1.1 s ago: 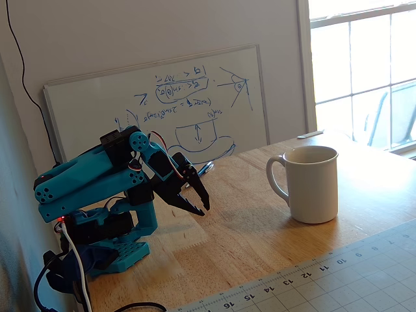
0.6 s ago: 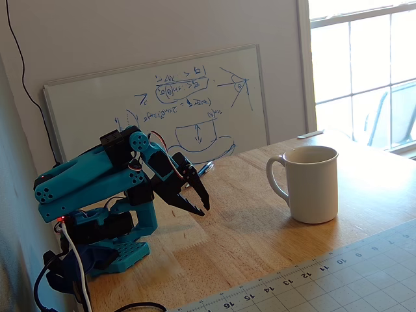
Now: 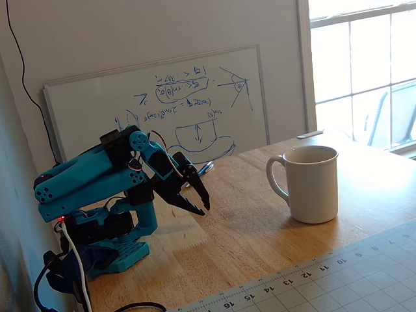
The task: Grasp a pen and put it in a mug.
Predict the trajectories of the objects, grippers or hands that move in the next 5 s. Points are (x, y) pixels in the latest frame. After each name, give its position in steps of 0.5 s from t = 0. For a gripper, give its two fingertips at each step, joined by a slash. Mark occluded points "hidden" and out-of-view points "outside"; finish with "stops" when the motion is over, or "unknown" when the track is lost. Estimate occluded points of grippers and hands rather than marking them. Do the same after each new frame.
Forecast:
blue and silver pen: (200, 175) (200, 175) (200, 175) (200, 175) (200, 175) (200, 175) (199, 175) (198, 175) (201, 172) (212, 152) (243, 105)
gripper: (206, 214)/(208, 212) (209, 185)/(211, 184) (222, 149)/(224, 149) (210, 159)/(229, 161) (197, 169)/(219, 172) (196, 176)/(218, 178) (196, 176)/(213, 178) (197, 176)/(201, 176) (199, 176)/(203, 176) (206, 154)/(211, 154) (245, 92)/(250, 92)

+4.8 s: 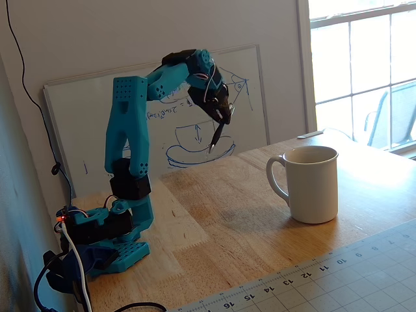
blue and silver pen: (222, 127) (276, 72) (339, 51) (331, 81) (321, 102) (307, 111) (311, 140) (318, 165) (317, 170) stops
gripper: (223, 123)/(227, 124) (279, 65)/(283, 65) (341, 42)/(345, 40) (356, 67)/(360, 66) (320, 101)/(324, 101) (309, 104)/(313, 103) (313, 122)/(317, 121) (312, 123)/(326, 122) (279, 101)/(290, 93) (228, 150)/(232, 145) (211, 198)/(213, 196)

